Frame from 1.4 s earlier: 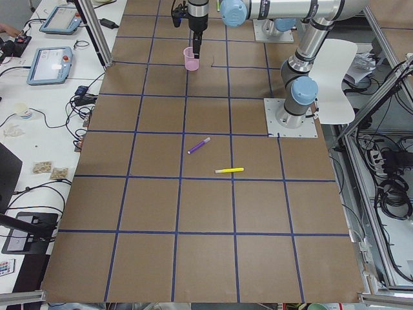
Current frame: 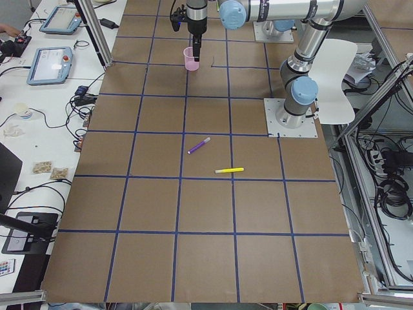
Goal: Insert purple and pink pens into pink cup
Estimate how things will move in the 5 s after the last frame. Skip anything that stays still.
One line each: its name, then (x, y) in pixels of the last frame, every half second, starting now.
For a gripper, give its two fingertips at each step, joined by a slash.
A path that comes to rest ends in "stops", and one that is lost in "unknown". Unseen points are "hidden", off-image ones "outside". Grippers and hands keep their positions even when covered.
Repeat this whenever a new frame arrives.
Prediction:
robot's left gripper: (197, 62)/(198, 49) (190, 83)/(189, 68) (187, 114)/(183, 98) (189, 137)/(183, 122) (192, 148)/(185, 133) (194, 152)/(186, 138) (194, 155)/(186, 142) (194, 156)/(186, 144) (194, 156)/(188, 146) (193, 154)/(190, 149) (190, 152)/(188, 149)
robot's right gripper: outside outside outside outside outside (204, 2)/(192, 2) (202, 7)/(191, 6) (201, 11)/(189, 9) (200, 12)/(191, 11) (197, 12)/(194, 12) (193, 7)/(191, 7)

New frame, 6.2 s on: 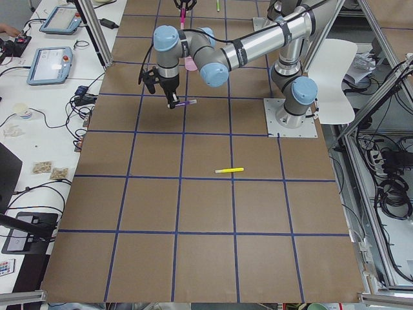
purple pen: (185, 103) (184, 92) (184, 90) (184, 90) (184, 87) (178, 72) (175, 60) (179, 54) (182, 50) (185, 50) (189, 50)
pink pen: (183, 19) (187, 35) (189, 43) (190, 50) (192, 56) stops
robot's left gripper: (173, 113)/(172, 110) (172, 95)/(171, 93) (173, 96)/(172, 94) (173, 96)/(172, 94) (172, 94)/(171, 91) (168, 84)/(167, 81) (164, 61)/(163, 58) (168, 52)/(167, 49) (174, 47)/(173, 45) (176, 45)/(175, 42) (177, 47)/(176, 45)
robot's right gripper: (184, 17)/(181, 16) (189, 31)/(186, 30) (191, 38)/(189, 38) (191, 45)/(188, 44) (194, 44)/(184, 42) (189, 28)/(174, 23) (189, 7)/(174, 1) outside outside outside outside

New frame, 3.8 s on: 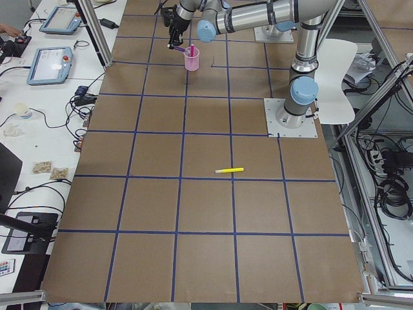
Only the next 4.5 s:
purple pen: (181, 50) (184, 50) (187, 50) (190, 51) (191, 54) (191, 57) stops
robot's left gripper: (173, 49)/(172, 46) (175, 45)/(174, 42) (177, 47)/(176, 44) (180, 49)/(179, 47) (182, 50)/(181, 48) (184, 52)/(181, 42) (183, 52)/(179, 40) (176, 54)/(177, 41) (179, 64)/(180, 51) (190, 65)/(191, 52)

